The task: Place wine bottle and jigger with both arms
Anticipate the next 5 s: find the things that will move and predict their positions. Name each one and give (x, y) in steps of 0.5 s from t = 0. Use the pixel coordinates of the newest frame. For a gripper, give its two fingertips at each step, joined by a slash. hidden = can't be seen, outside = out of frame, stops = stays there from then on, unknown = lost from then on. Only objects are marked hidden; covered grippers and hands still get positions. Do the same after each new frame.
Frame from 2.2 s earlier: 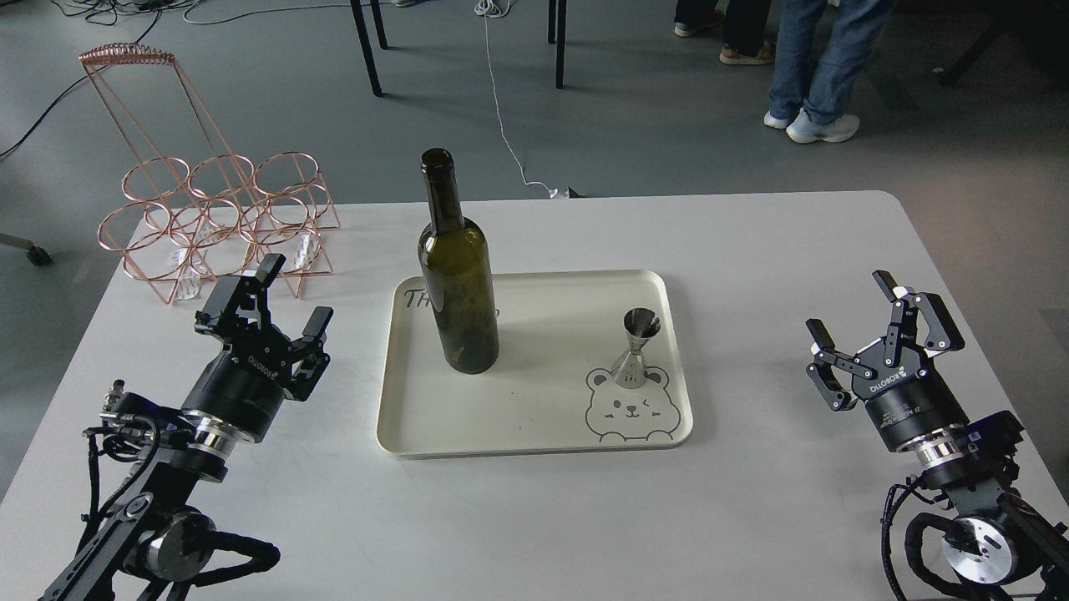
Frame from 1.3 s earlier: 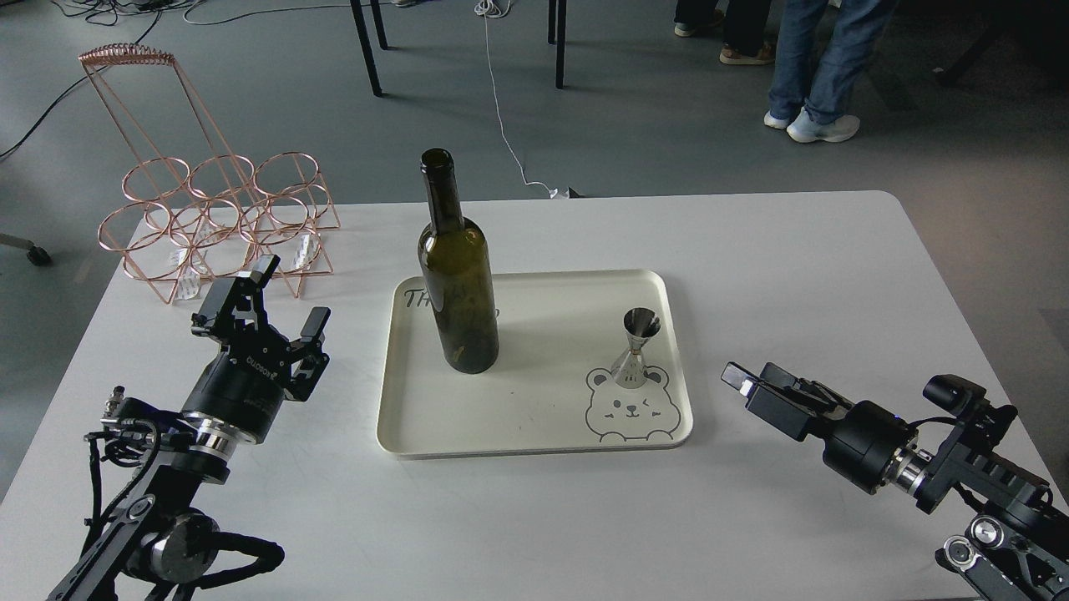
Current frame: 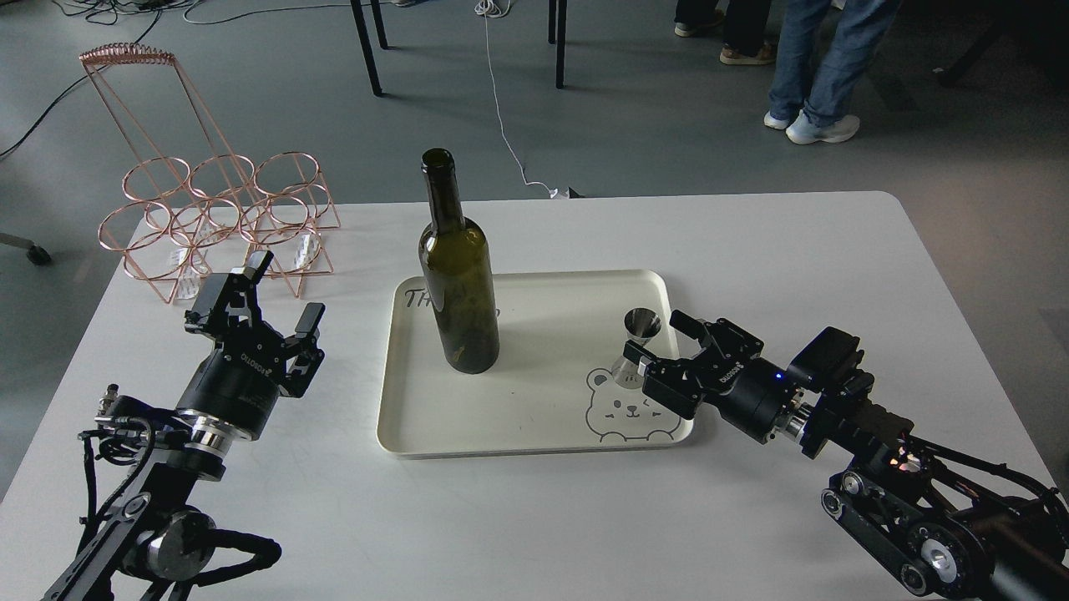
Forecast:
steel jigger: (635, 347) (635, 347) (629, 343) (672, 307) (779, 271) (829, 302) (821, 323) (813, 328) stops
robot's left gripper: (269, 256)/(322, 303) (269, 252)/(321, 299) (269, 248)/(322, 296) (265, 245)/(320, 293) (265, 244)/(320, 292) (265, 243)/(320, 291) (266, 243)/(321, 291) (266, 243)/(320, 291) (266, 241)/(321, 289) (267, 237)/(322, 286) (174, 197)/(249, 241)
robot's right gripper: (627, 349)/(669, 321) (617, 354)/(646, 334) (620, 336)/(631, 329) (629, 287)/(639, 281) (785, 256)/(799, 252) (824, 289)/(837, 287) (810, 314)/(824, 313) (796, 314)/(831, 309) (796, 333)/(851, 320) (811, 365)/(867, 338) (776, 182)/(771, 216)

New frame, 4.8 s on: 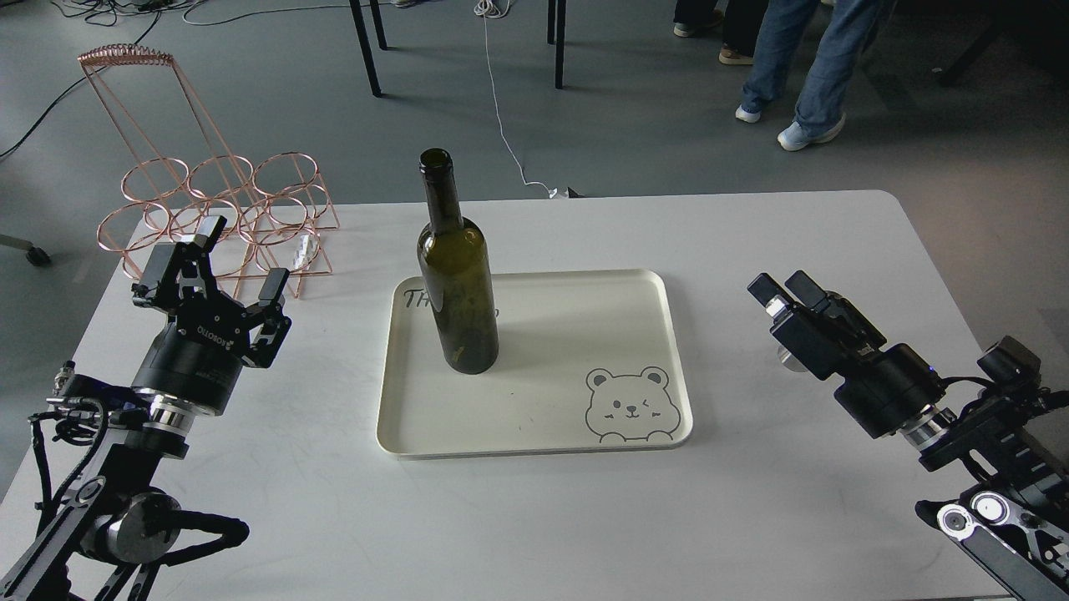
dark green wine bottle: (458, 277) (458, 277) (458, 277) (458, 277) (458, 277) (458, 277) (458, 277) (469, 287) (373, 217) (267, 138) (213, 101)
robot's left gripper: (218, 219)/(282, 267) (186, 172)/(246, 221) (341, 249)/(297, 228) (414, 230)/(365, 189) (459, 224)/(411, 182) (490, 213)/(451, 179) (498, 211)/(464, 181) (491, 190)/(486, 186) (462, 96)/(456, 91) outside outside
robot's right gripper: (758, 270)/(787, 271) (779, 156)/(729, 210) (747, 187)/(698, 241) (754, 197)/(705, 251) (757, 197)/(708, 250) (761, 195)/(711, 248) (759, 196)/(709, 249) (758, 196)/(708, 249) stops

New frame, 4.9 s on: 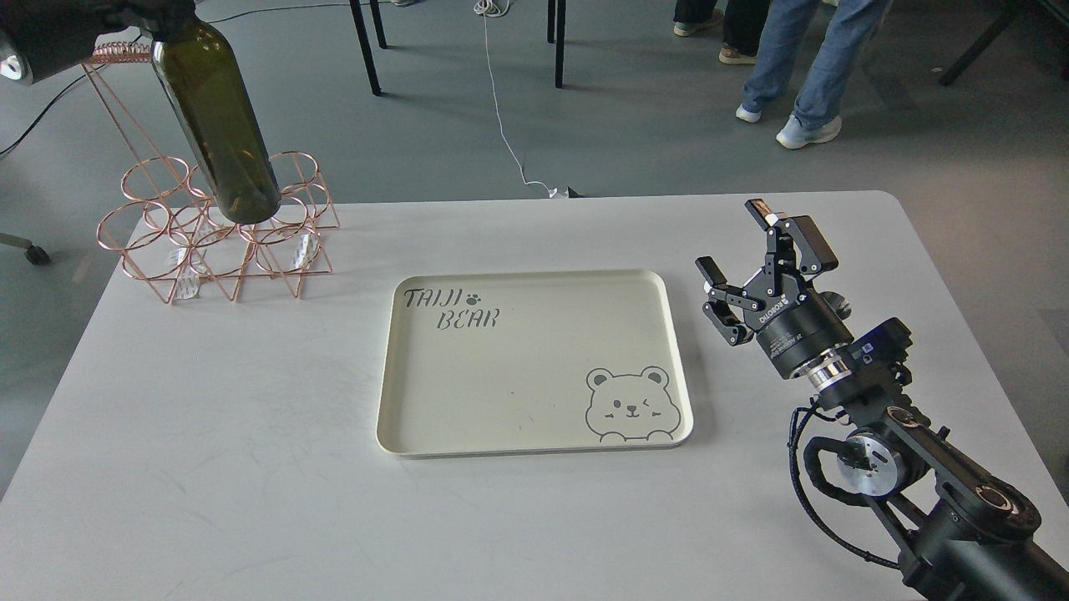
dark green wine bottle: (209, 99) (232, 114) (241, 122) (247, 133) (253, 158) (257, 177) (261, 191) stops
robot's left gripper: outside outside (247, 0)/outside (255, 15)/(246, 11) (260, 50)/(247, 46) (265, 82)/(251, 77) (268, 97)/(246, 92) (265, 104)/(214, 92) (268, 86)/(207, 72) outside outside
robot's right gripper: (753, 203)/(704, 256) (752, 204)/(703, 257) (753, 206)/(705, 258) (753, 206)/(705, 258) (753, 210)/(705, 263) (753, 212)/(705, 265) (752, 213)/(704, 265) (752, 213)/(704, 265) (752, 213)/(704, 265) (767, 197)/(712, 247) (768, 187)/(711, 236)

